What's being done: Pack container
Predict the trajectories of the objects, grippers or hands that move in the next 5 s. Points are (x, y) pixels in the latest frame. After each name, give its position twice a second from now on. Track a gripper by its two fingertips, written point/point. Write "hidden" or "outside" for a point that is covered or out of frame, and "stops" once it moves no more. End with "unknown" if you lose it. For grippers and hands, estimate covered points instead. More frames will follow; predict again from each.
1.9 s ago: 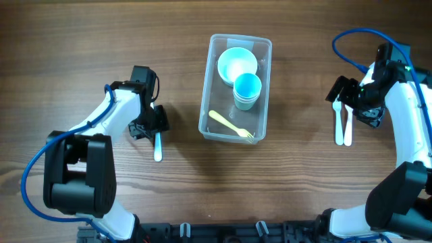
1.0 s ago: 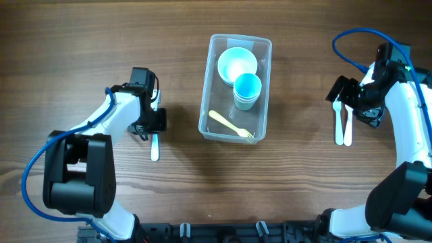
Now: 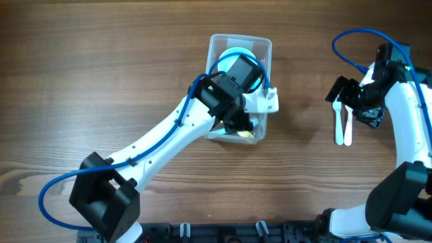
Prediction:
mint green plastic fork: (338, 120) (338, 120) (336, 120) (329, 120) (329, 122) (329, 122) (329, 122) (327, 122) (325, 119) (324, 114) hidden
robot's left gripper: (244, 85)/(246, 120) (145, 69)/(185, 78) (119, 85)/(159, 83) stops
robot's right gripper: (328, 99)/(357, 117) (336, 104)/(365, 120) (324, 107)/(348, 117) (325, 117)/(335, 121) (330, 95)/(330, 95) (307, 84)/(309, 84) (323, 97)/(342, 101) (320, 115)/(333, 118) (326, 119)/(327, 120) (291, 76)/(293, 75) (228, 114)/(228, 112)

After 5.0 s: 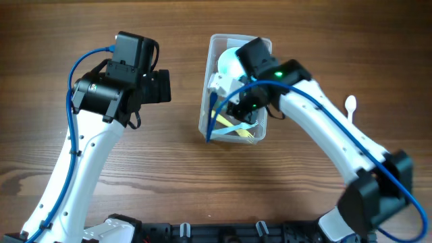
mint green plastic fork: hidden (232, 124) (232, 124) (234, 123) (237, 118) (238, 117) (238, 117) (238, 112) stops
white plastic spoon: (349, 120) hidden hidden (349, 121) (350, 122) (298, 117) (234, 110) (234, 117) stops
robot's right gripper: (228, 113)/(228, 111) (229, 103)/(238, 87) (345, 86)/(365, 96) (344, 112)/(360, 121) (348, 121)/(351, 122) (316, 71)/(318, 71) (235, 114)/(236, 112) (226, 111)/(244, 81) (311, 95)/(364, 71) (337, 109)/(392, 95) (308, 139)/(346, 134)

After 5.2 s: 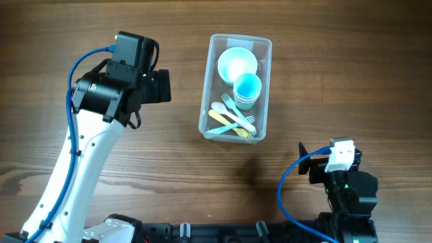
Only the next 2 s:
robot's left gripper: (119, 85)/(159, 83) (119, 85)/(159, 83) (69, 103)/(109, 88) (120, 147)/(152, 143) (128, 153)/(160, 152)

